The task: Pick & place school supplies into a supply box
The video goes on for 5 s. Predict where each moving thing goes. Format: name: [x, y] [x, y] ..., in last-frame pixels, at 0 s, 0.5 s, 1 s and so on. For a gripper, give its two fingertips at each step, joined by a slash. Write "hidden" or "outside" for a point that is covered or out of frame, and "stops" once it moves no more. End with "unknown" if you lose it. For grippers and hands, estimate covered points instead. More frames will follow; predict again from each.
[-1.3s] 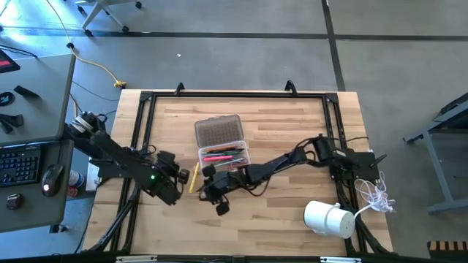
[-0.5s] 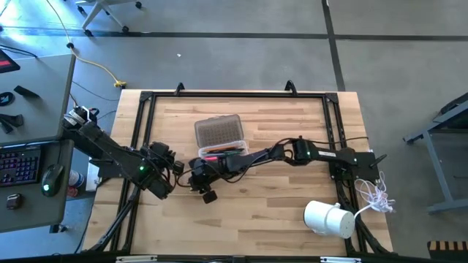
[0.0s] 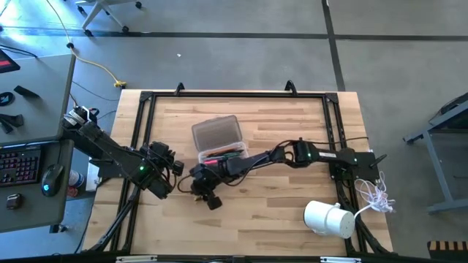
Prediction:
yellow marker: hidden hidden hidden hidden [200, 202] [202, 203] hidden [203, 201] [208, 170] [219, 161] hidden
robot's right gripper: [197, 202]/[194, 196] [200, 218]/[195, 213] [208, 220]/[202, 216] [202, 217]/[196, 214] [200, 214]/[195, 209] [203, 215]/[198, 211] [205, 217]/[202, 215] [196, 215]/[195, 213] [202, 166]/[202, 165] [215, 161]/[214, 160] [224, 157]/[224, 156]

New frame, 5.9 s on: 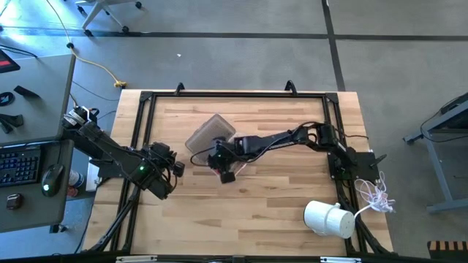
clear supply box with gray lid: [222, 148] [222, 148] [222, 148] [222, 148] [222, 148] [222, 148] [222, 147] [224, 146] [229, 145] [232, 146] [233, 148]
robot's left gripper: [174, 151]/[177, 153] [177, 156]/[180, 158] [180, 155]/[181, 155] [173, 144]/[174, 144] [177, 140]/[178, 140] [184, 132]/[185, 132] [197, 133]/[197, 133] [201, 135]/[201, 135] [220, 137]/[220, 137] [222, 149]/[222, 149] [225, 157]/[226, 157]
robot's right gripper: [214, 167]/[213, 162] [207, 190]/[206, 185] [209, 205]/[209, 205] [226, 188]/[226, 188] [242, 184]/[242, 184] [253, 170]/[253, 170] [245, 164]/[245, 164] [245, 164]/[245, 164] [244, 162]/[244, 162] [245, 169]/[245, 169] [242, 156]/[242, 156]

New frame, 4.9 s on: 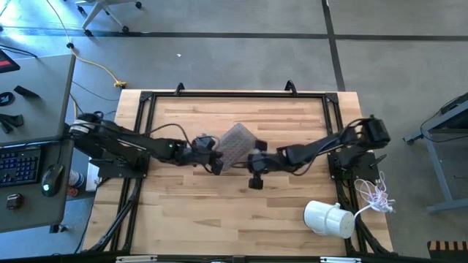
robot's left gripper: [223, 155]/[223, 155] [229, 164]/[230, 165] [229, 164]/[229, 165] [227, 159]/[228, 159] [185, 134]/[187, 137] [173, 128]/[175, 131] [174, 134]/[175, 137] [181, 137]/[182, 139] [185, 144]/[185, 148] stops
robot's right gripper: [242, 166]/[242, 166] [242, 135]/[242, 135] [242, 137]/[242, 137] [242, 139]/[242, 139] [275, 136]/[275, 135] [289, 143]/[289, 143] [296, 146]/[296, 146] [296, 151]/[296, 151] [295, 152]/[295, 152] [295, 156]/[295, 156] [293, 150]/[293, 150]

